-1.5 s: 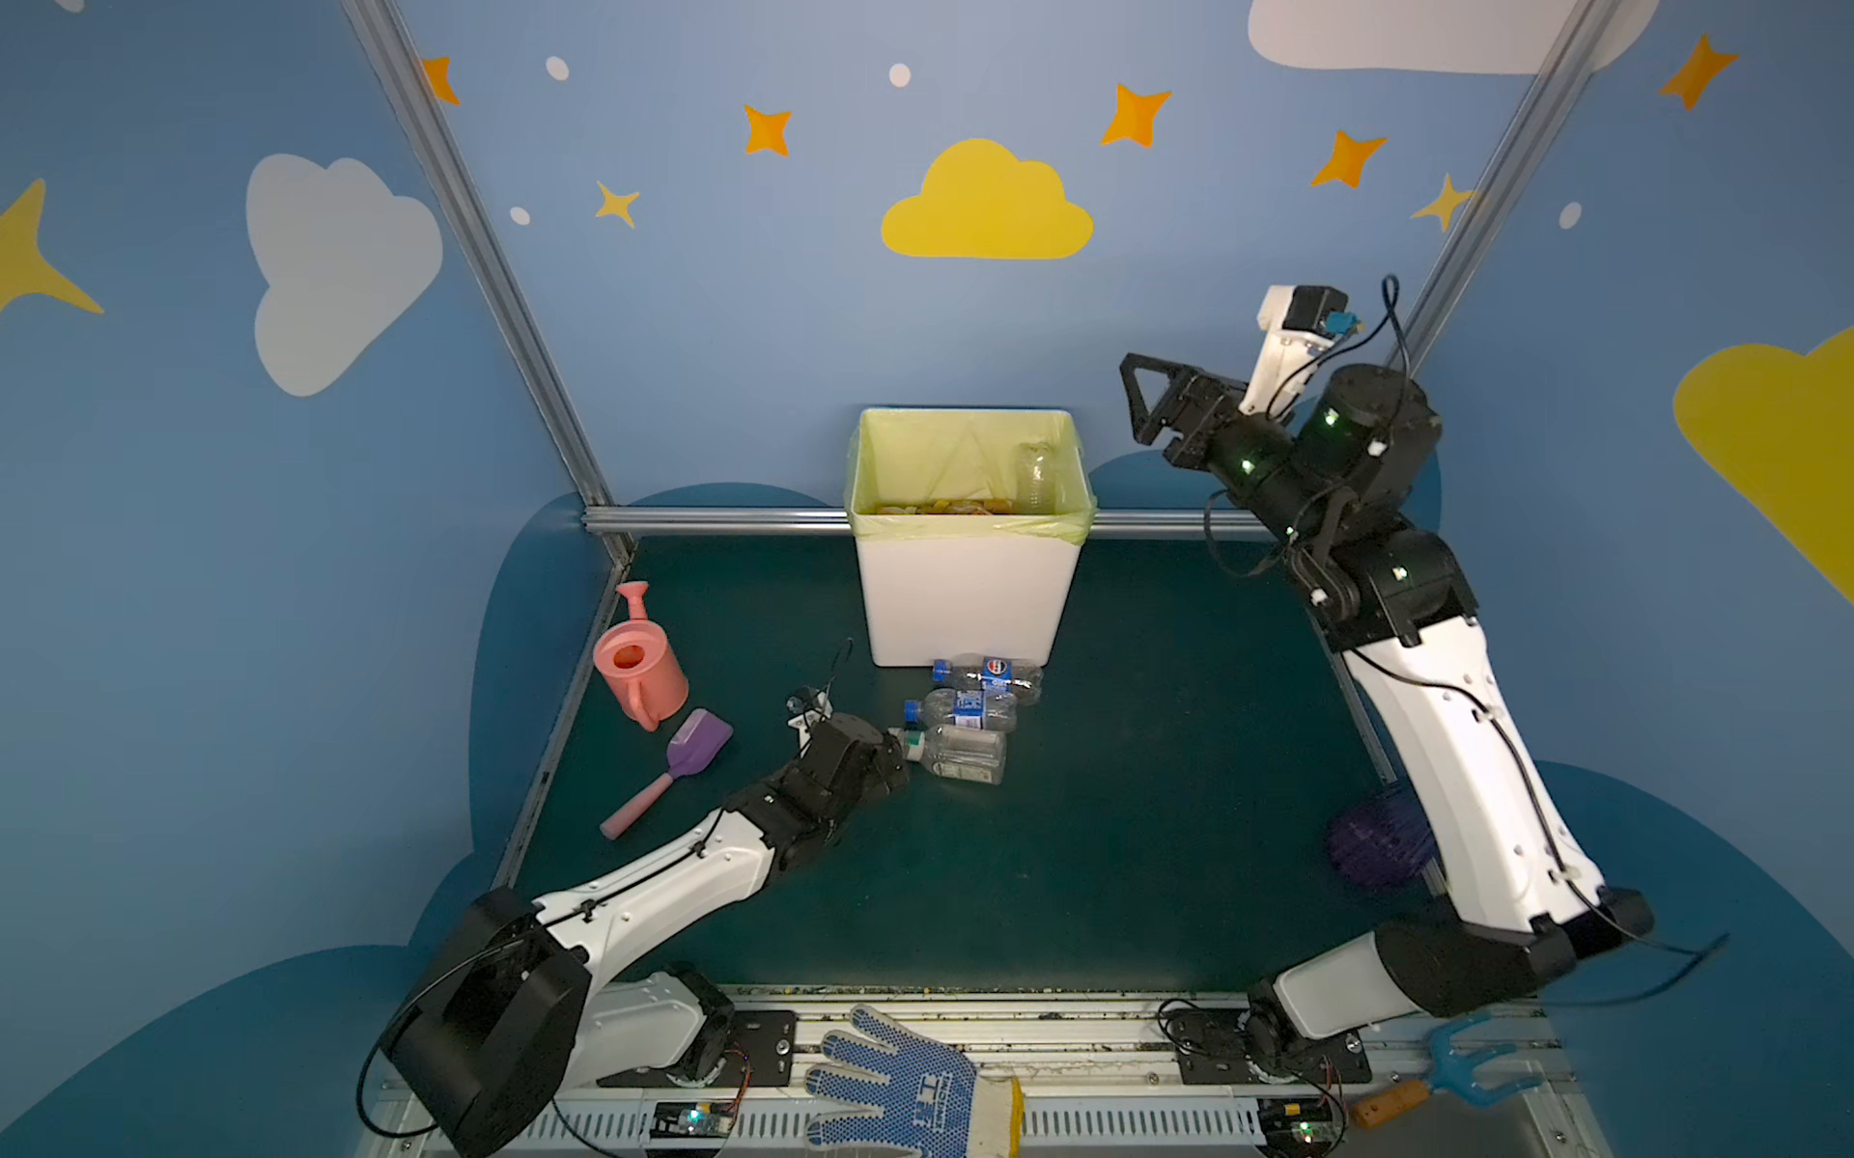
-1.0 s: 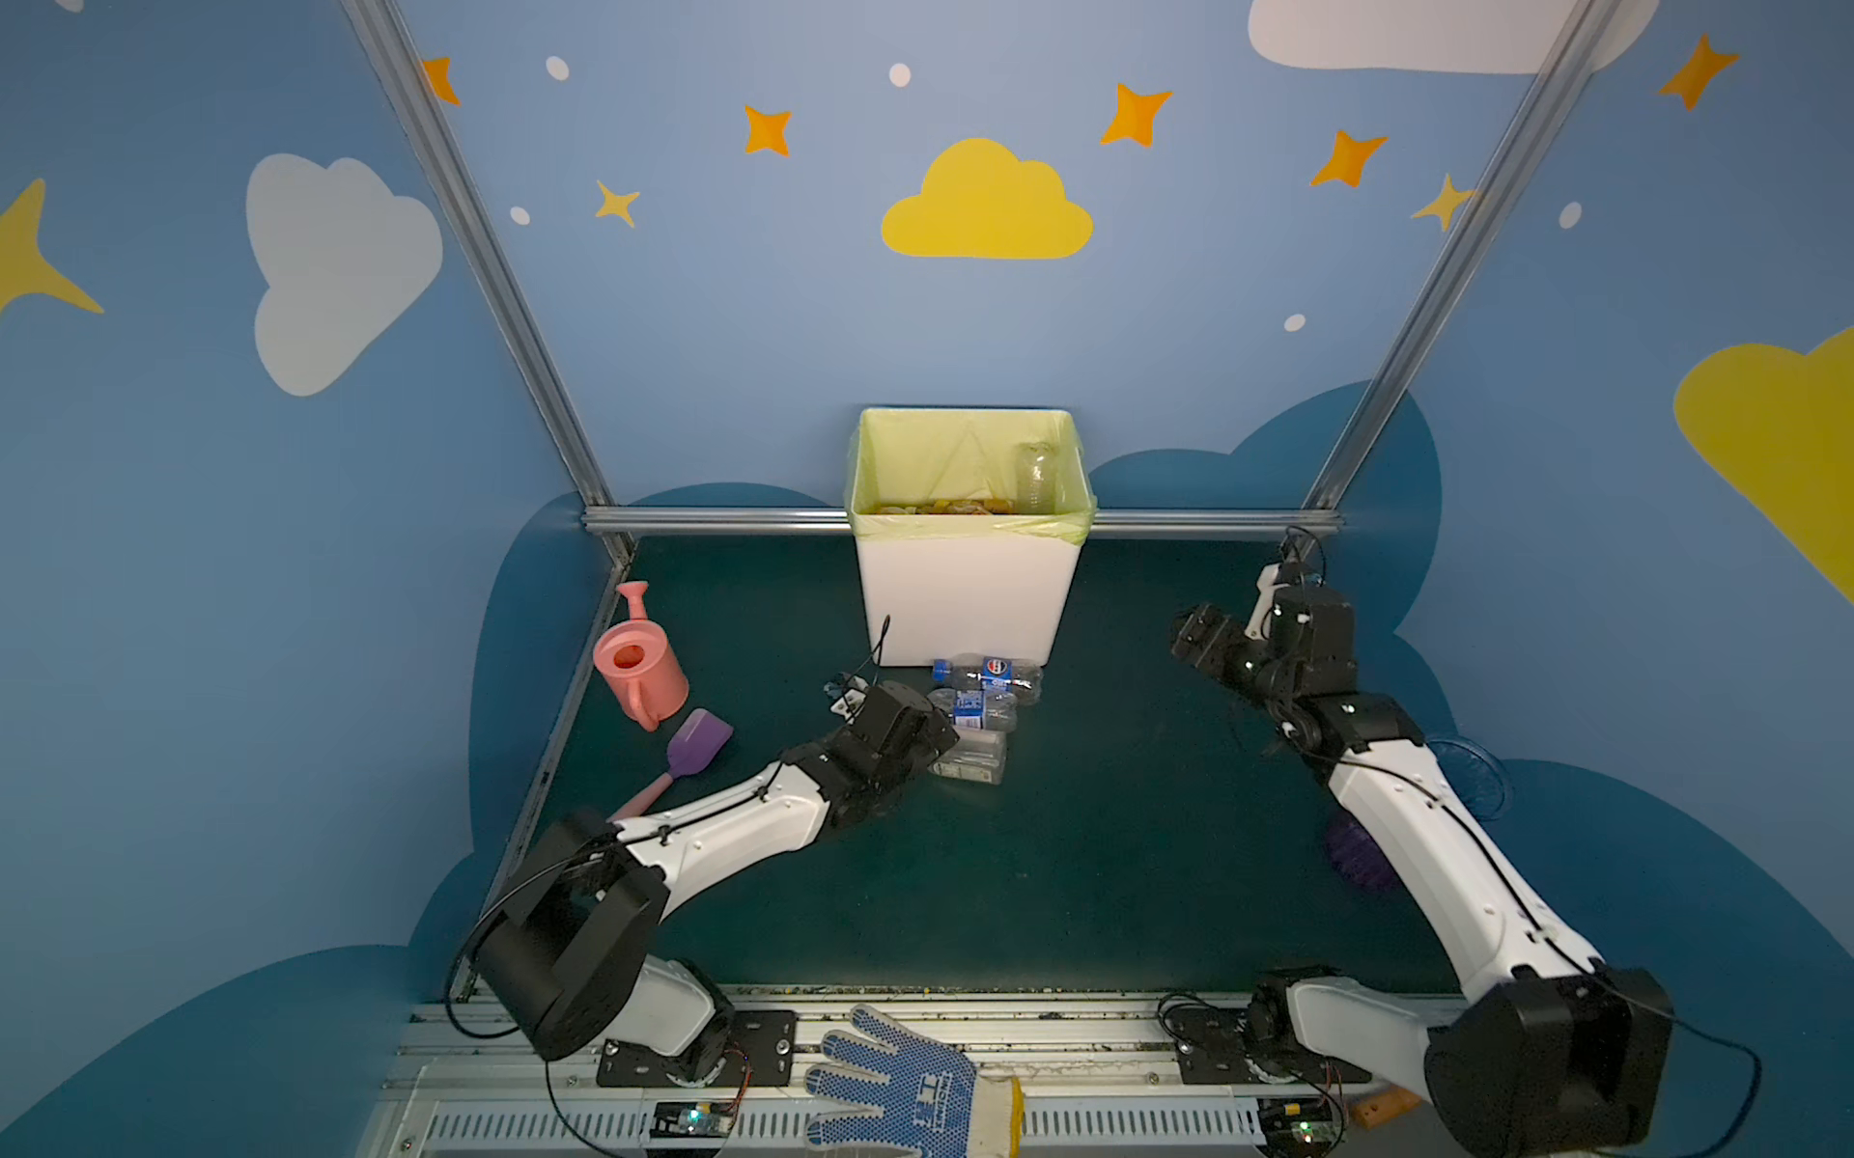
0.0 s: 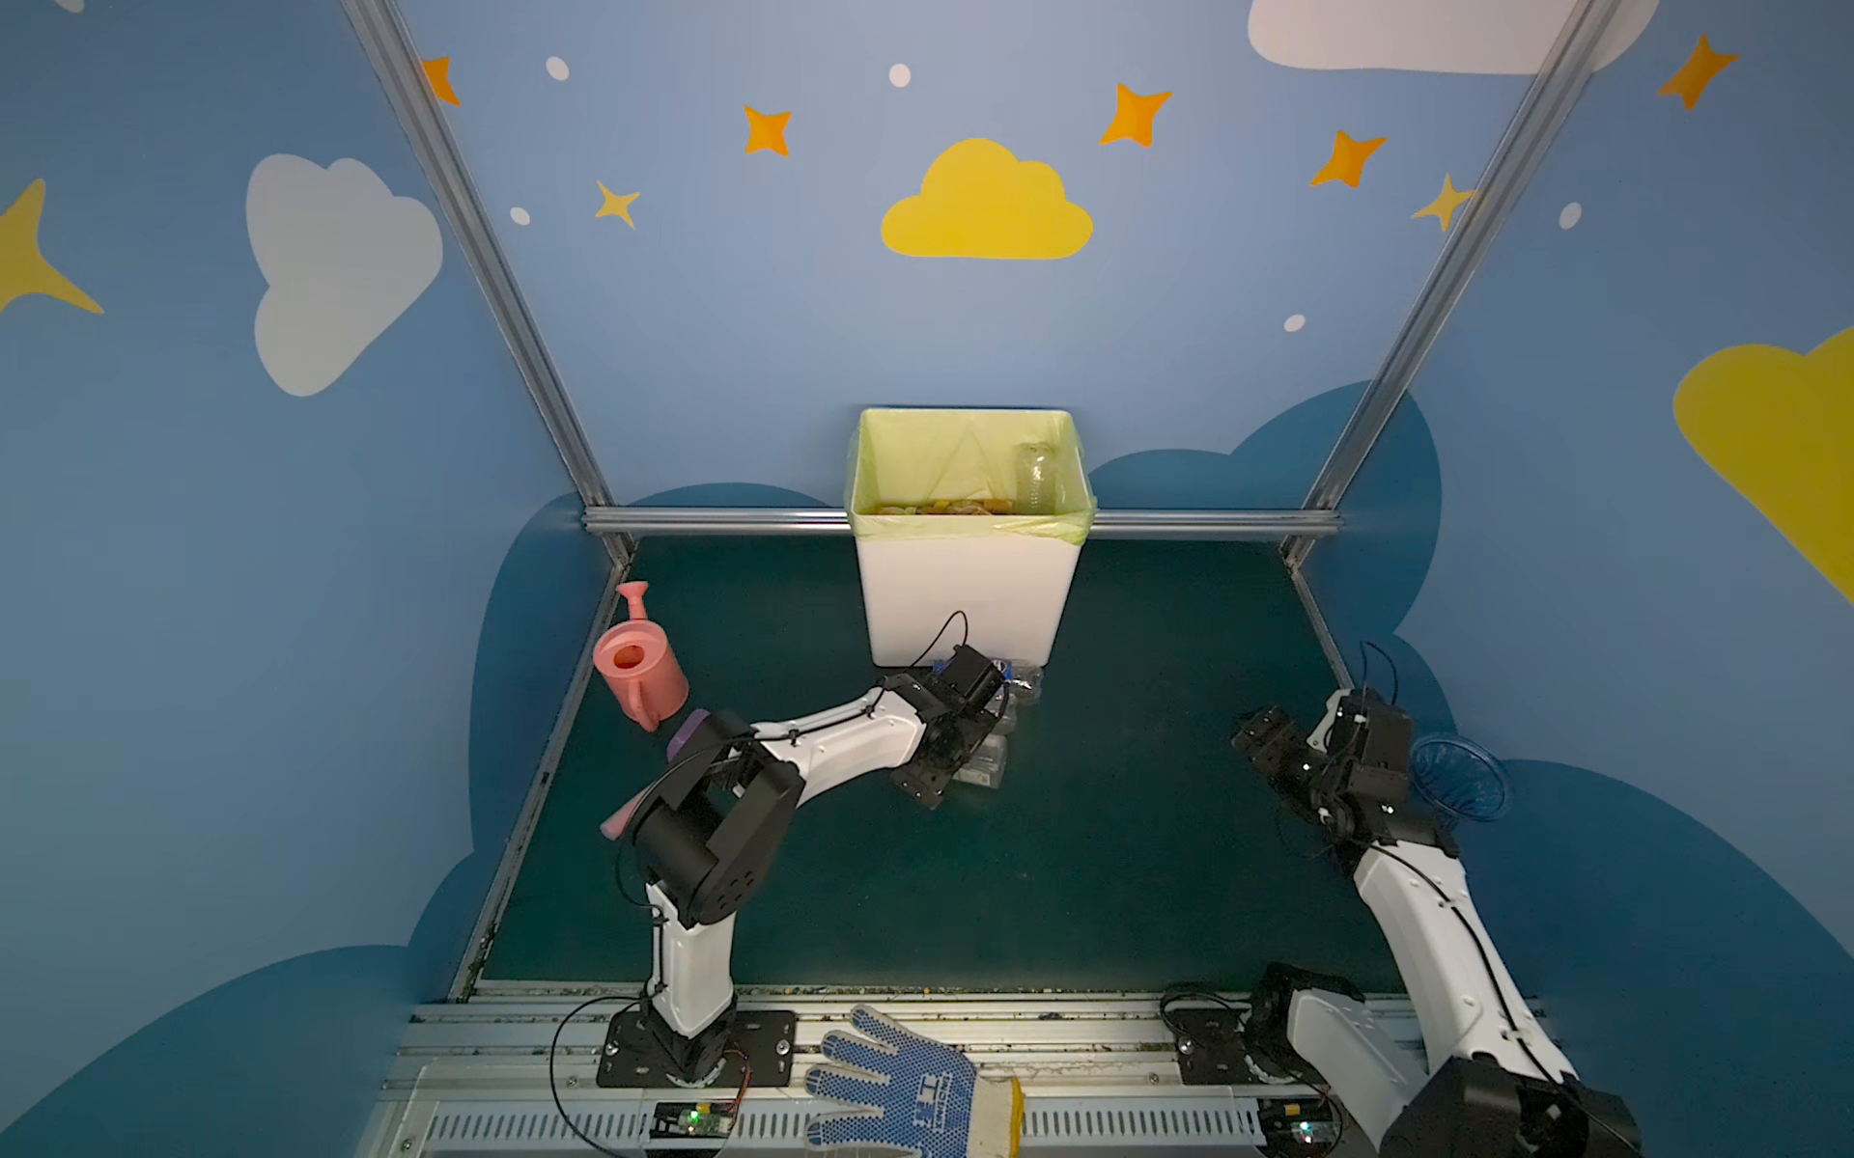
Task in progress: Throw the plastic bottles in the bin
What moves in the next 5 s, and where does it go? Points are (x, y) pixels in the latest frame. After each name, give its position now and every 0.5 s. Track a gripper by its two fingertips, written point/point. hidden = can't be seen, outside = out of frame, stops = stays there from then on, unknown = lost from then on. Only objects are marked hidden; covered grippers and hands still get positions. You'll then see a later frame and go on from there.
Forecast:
clear bottle with green band: (953, 753) (919, 776) (884, 799) (863, 815) (865, 815) (865, 809) (860, 785) (704, 373) (906, 411) (957, 501) (962, 501)
left gripper: (927, 805)/(965, 753) (889, 819)/(936, 767) (851, 834)/(907, 782) (823, 846)/(891, 792) (821, 837)/(892, 787) (823, 821)/(891, 779) (826, 799)/(884, 764) (710, 408)/(739, 373) (915, 416)/(939, 372) (926, 541)/(942, 486) (888, 698)/(906, 648)
right gripper: (1257, 712)/(1234, 744) (1254, 714)/(1231, 746) (1250, 717)/(1227, 748) (1247, 718)/(1223, 750) (1244, 721)/(1221, 753) (1242, 724)/(1219, 756) (1240, 727)/(1217, 758) (1260, 718)/(1234, 747) (1262, 720)/(1239, 752) (1243, 724)/(1220, 756) (1217, 719)/(1194, 751)

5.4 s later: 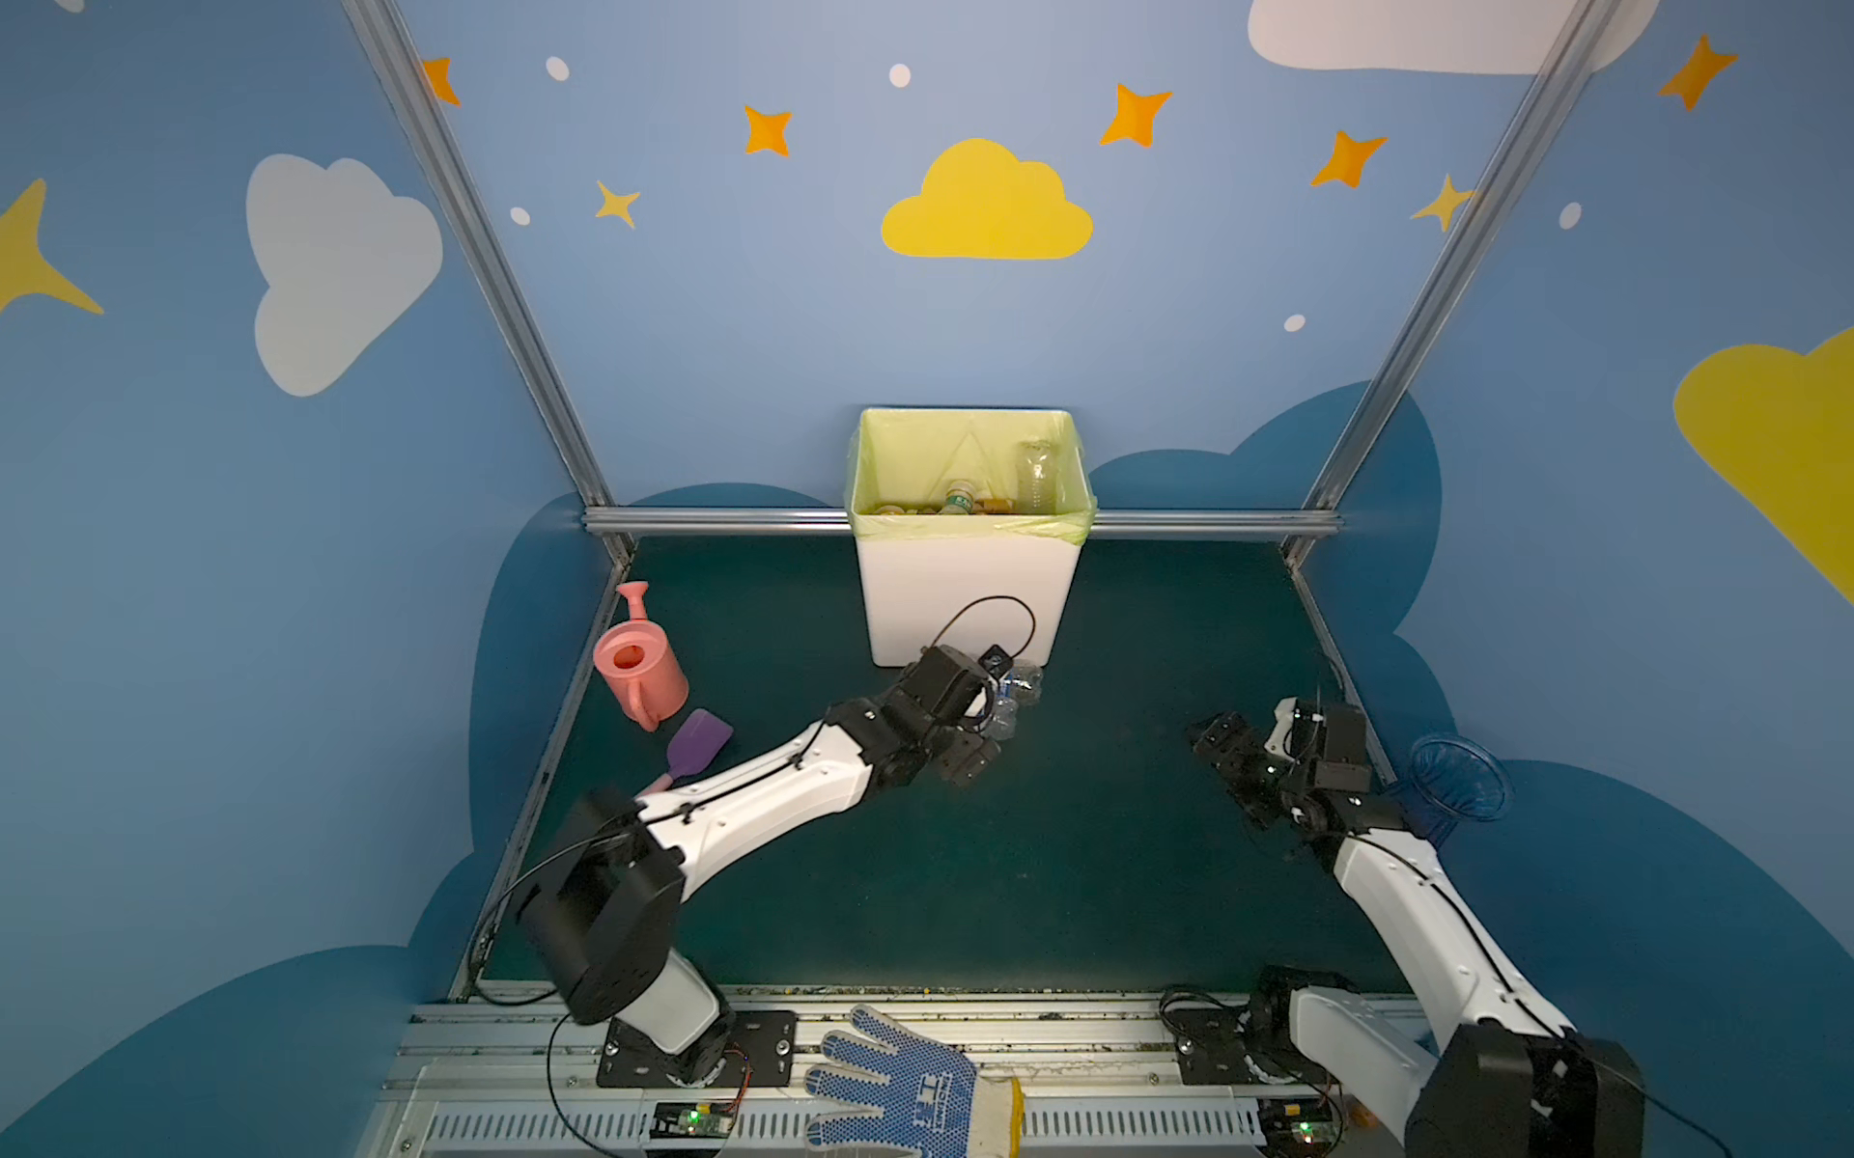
blue-capped plastic bottle: (962, 712) (962, 721) (962, 727) (957, 738) (943, 766) (944, 764) (946, 760) (952, 676) (835, 333) (971, 449) (997, 495)
left gripper: (962, 779)/(997, 741) (976, 782)/(1017, 764) (979, 770)/(1020, 756) (970, 777)/(1014, 753) (970, 782)/(1012, 750) (968, 780)/(1006, 750) (959, 778)/(994, 752) (946, 704)/(985, 669) (819, 373)/(876, 345) (931, 451)/(967, 427) (842, 490)/(888, 431)

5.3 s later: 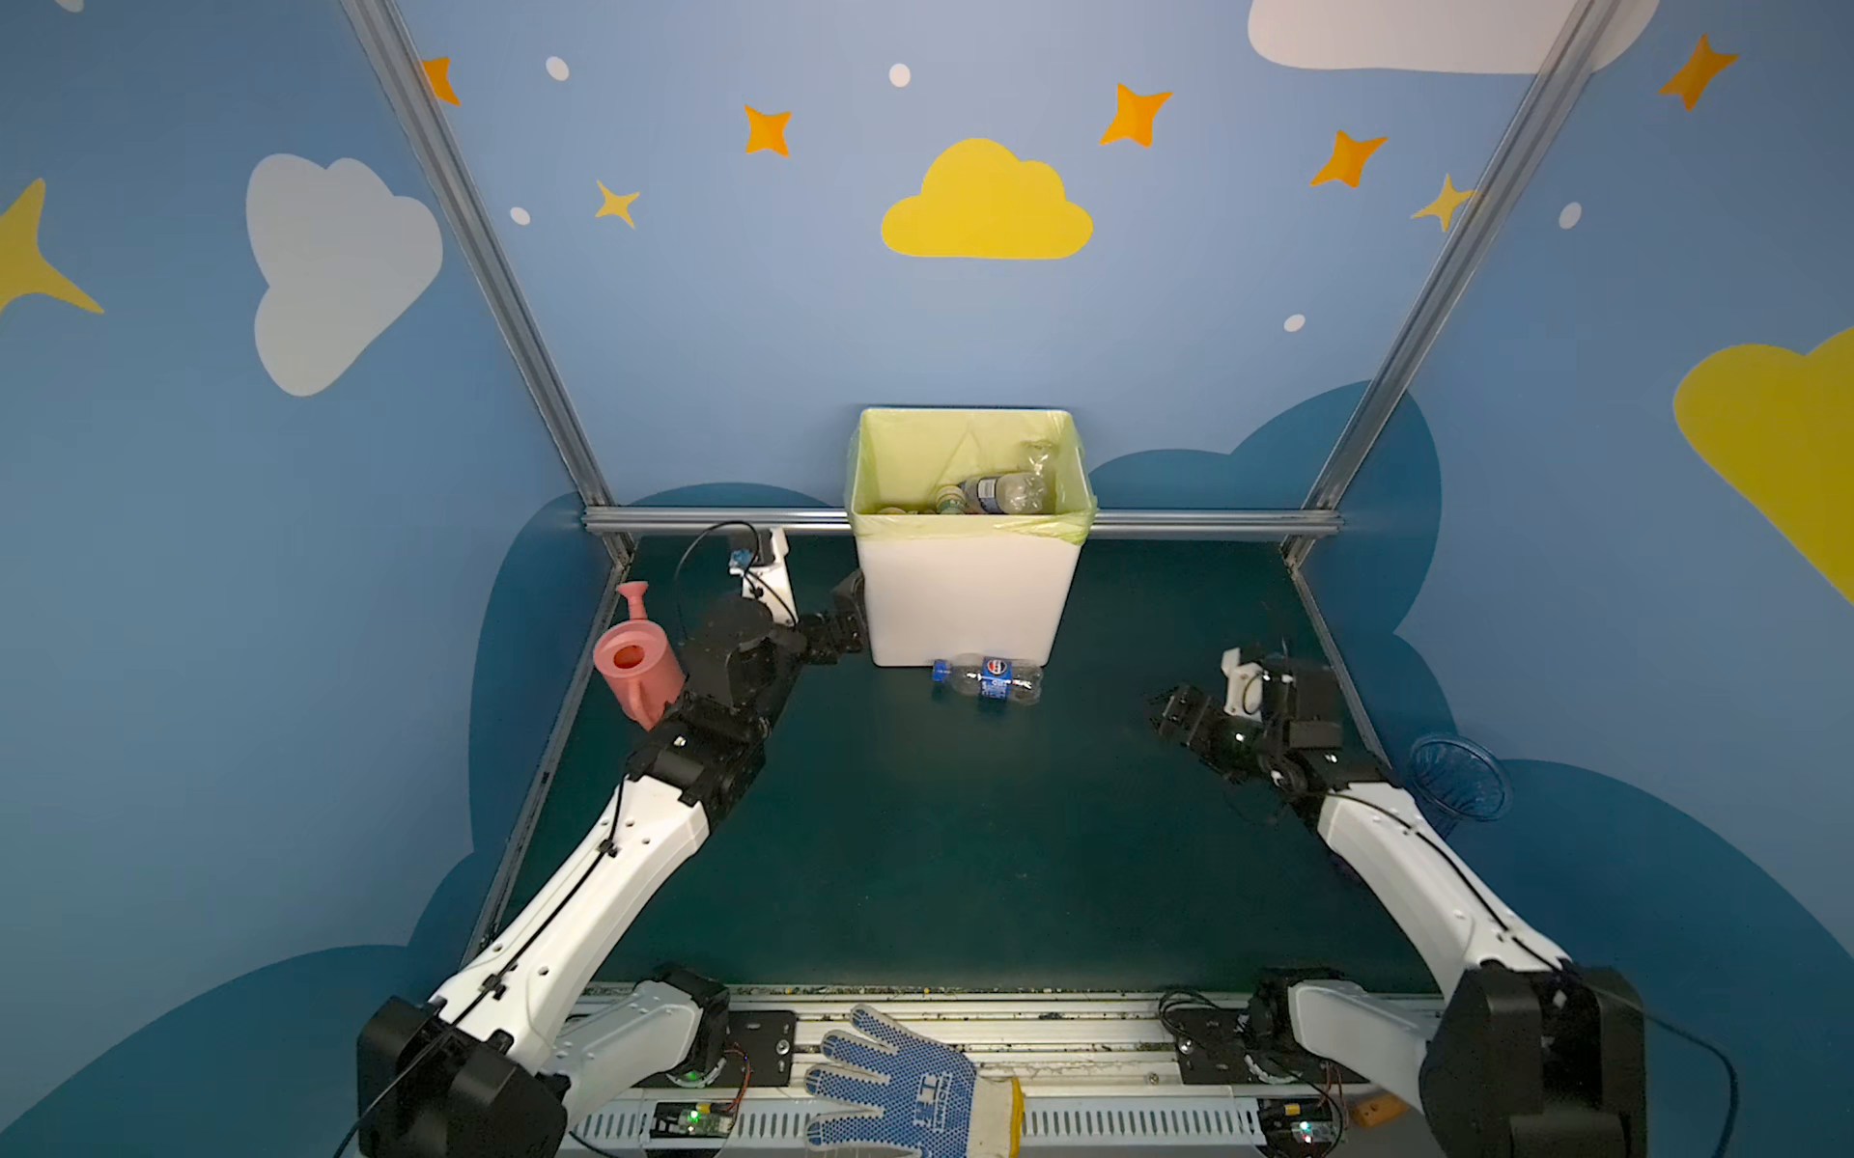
blue-capped plastic bottle: (991, 677) (991, 677) (991, 677) hidden (970, 721) (975, 734) (1010, 772) (1020, 789) (1018, 782) (987, 659) (1166, 354)
left gripper: (849, 631)/(860, 576) (792, 750)/(773, 706) (766, 797)/(738, 758) (762, 802)/(735, 764) (764, 804)/(736, 766) (765, 805)/(738, 767) (767, 805)/(739, 769) (768, 807)/(741, 772) (768, 808)/(742, 773) (770, 810)/(744, 773) (779, 805)/(761, 768)
right gripper: (1173, 689)/(1153, 724) (1027, 705)/(1041, 744) (969, 711)/(1003, 741) (957, 706)/(997, 730) (954, 733)/(1003, 750) (953, 744)/(1012, 756) (985, 774)/(1044, 770) (988, 785)/(1052, 763) (983, 778)/(1045, 754) (966, 675)/(1024, 678) (1113, 368)/(1161, 404)

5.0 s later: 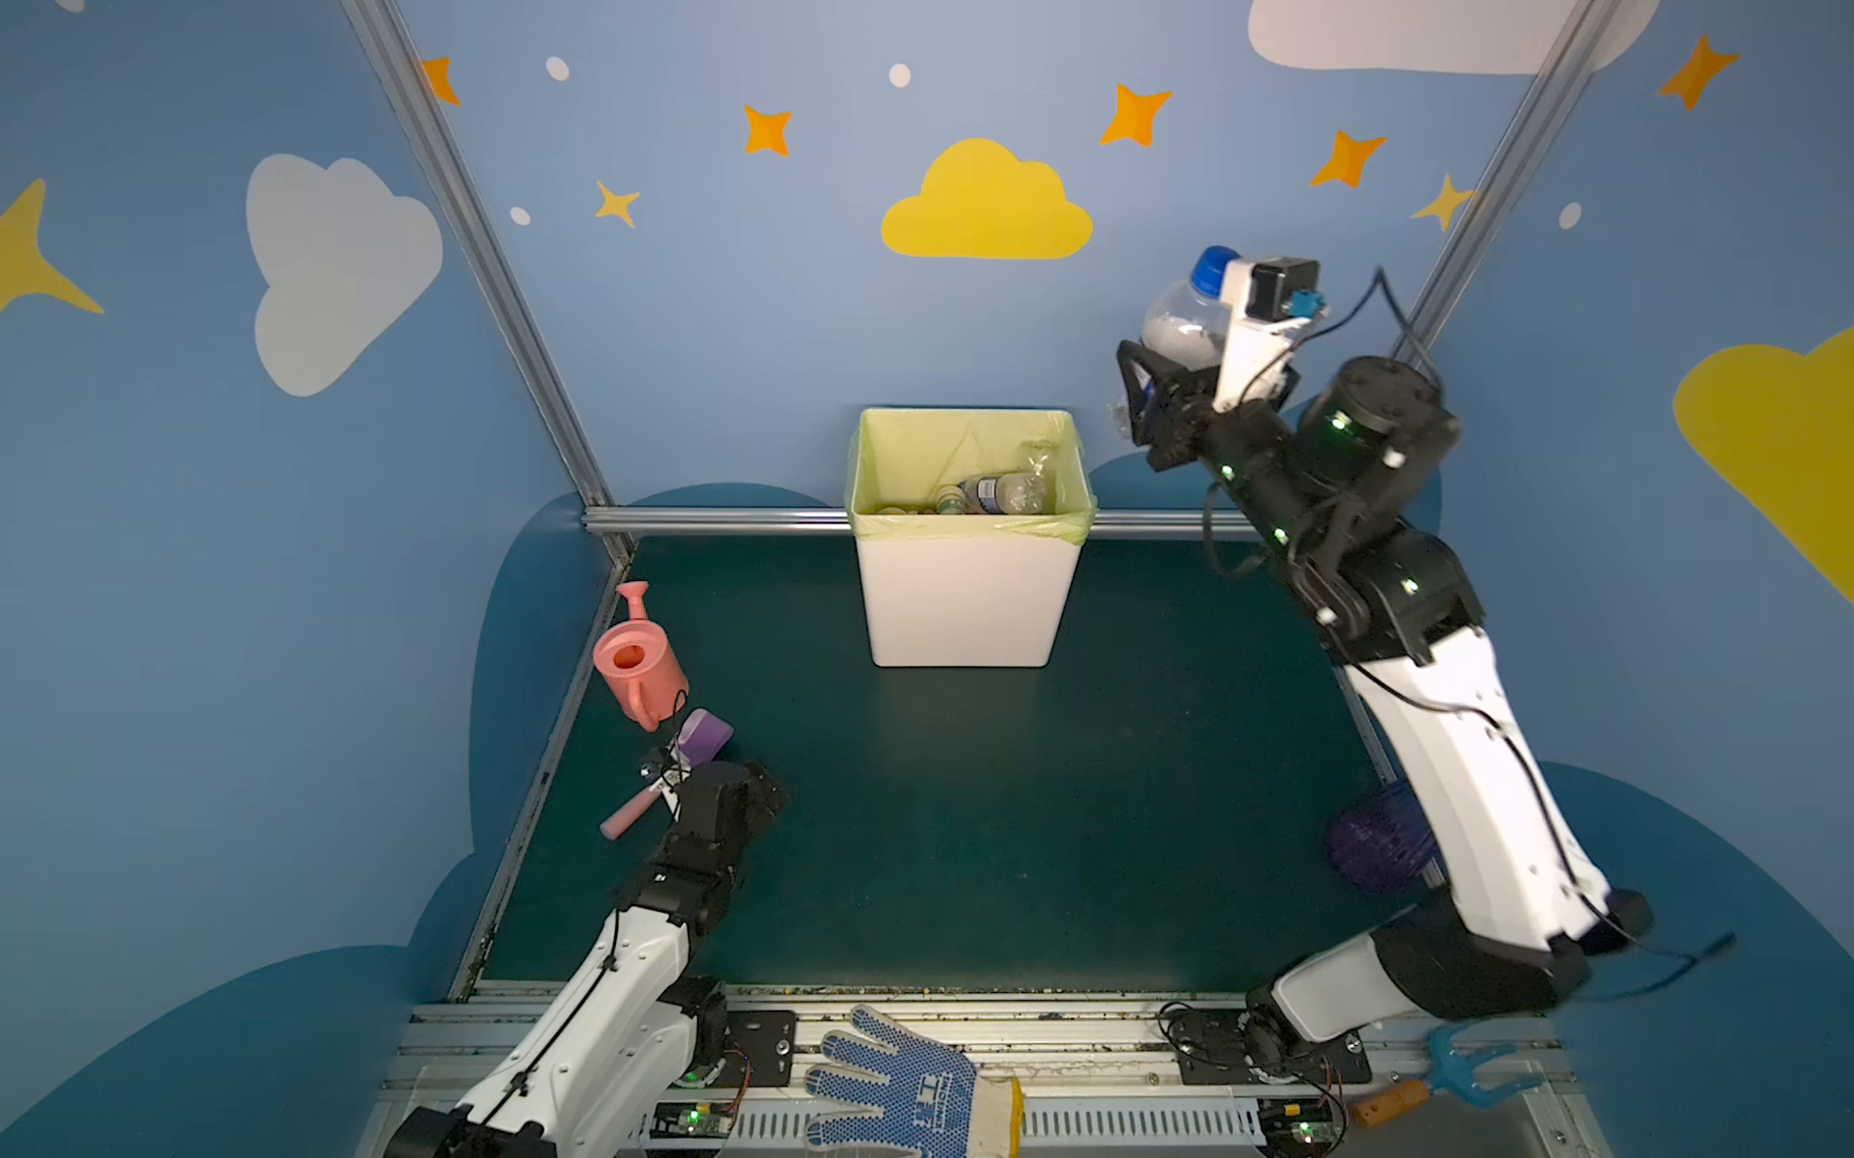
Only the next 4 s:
blue-capped plastic bottle: (1179, 333) (941, 437) (929, 469) stops
left gripper: (779, 805)/(762, 767) (788, 802)/(771, 761) (790, 802)/(773, 761) (785, 790)/(766, 750) (793, 767)/(773, 727) (776, 743)/(756, 709) (766, 747)/(746, 713) (772, 738)/(754, 701) (776, 738)/(758, 700)
right gripper: (1124, 347)/(1170, 385) (982, 475)/(982, 510) (1093, 484)/(1098, 536) (1162, 654)/(1160, 696) (1180, 727)/(1177, 764) (1172, 710)/(1171, 745) stops

